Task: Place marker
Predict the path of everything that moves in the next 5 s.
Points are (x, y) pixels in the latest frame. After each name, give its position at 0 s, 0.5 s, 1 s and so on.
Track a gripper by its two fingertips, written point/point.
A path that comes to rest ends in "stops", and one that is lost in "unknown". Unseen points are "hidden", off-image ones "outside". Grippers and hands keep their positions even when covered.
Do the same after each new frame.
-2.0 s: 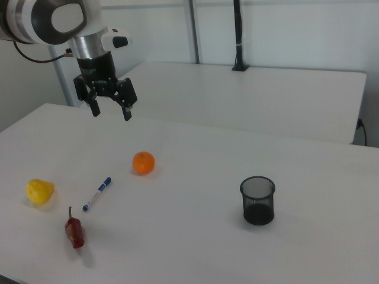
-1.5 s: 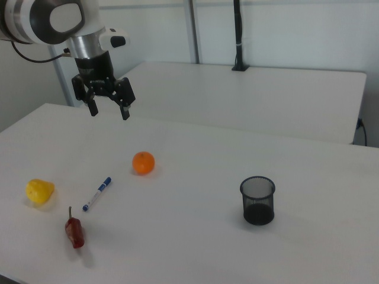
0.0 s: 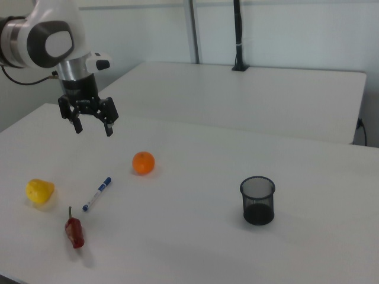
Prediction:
blue and white marker: (97, 194) (97, 194) (97, 194) (97, 194) (97, 194) (98, 194) (98, 195) (99, 192) (100, 188) (102, 168) (105, 145)
gripper: (109, 135)/(81, 132) (108, 150)/(84, 146) (105, 169)/(82, 165) (107, 181)/(86, 177) (108, 189)/(90, 186) (107, 191)/(94, 189) (107, 193)/(96, 191) (103, 193)/(99, 192) (104, 190)/(100, 189) (106, 166)/(103, 166) (108, 144)/(104, 143)

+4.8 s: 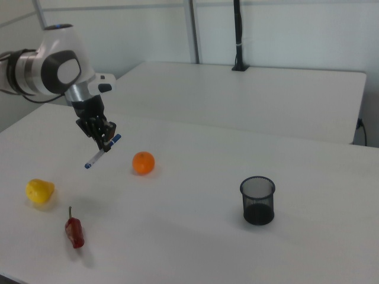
blue and white marker: (103, 151) (108, 134) (126, 122) (160, 116) (194, 124) (227, 139) (260, 155) (268, 166) (264, 175) (262, 183) (260, 192)
gripper: (107, 151)/(104, 150) (111, 133)/(107, 131) (121, 121)/(117, 119) (161, 115)/(156, 113) (206, 119)/(202, 117) (240, 134)/(236, 132) (269, 153)/(264, 151) (273, 161)/(269, 159) (267, 172)/(262, 170) (264, 181)/(260, 179) (268, 184)/(254, 176)

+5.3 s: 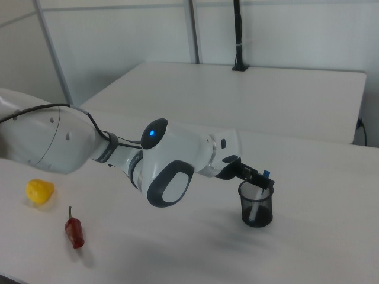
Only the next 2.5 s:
gripper: (270, 184)/(248, 172) (254, 172)/(230, 158) (204, 154)/(179, 136) (158, 116)/(137, 100) (120, 103)/(98, 92) (127, 113)/(100, 107)

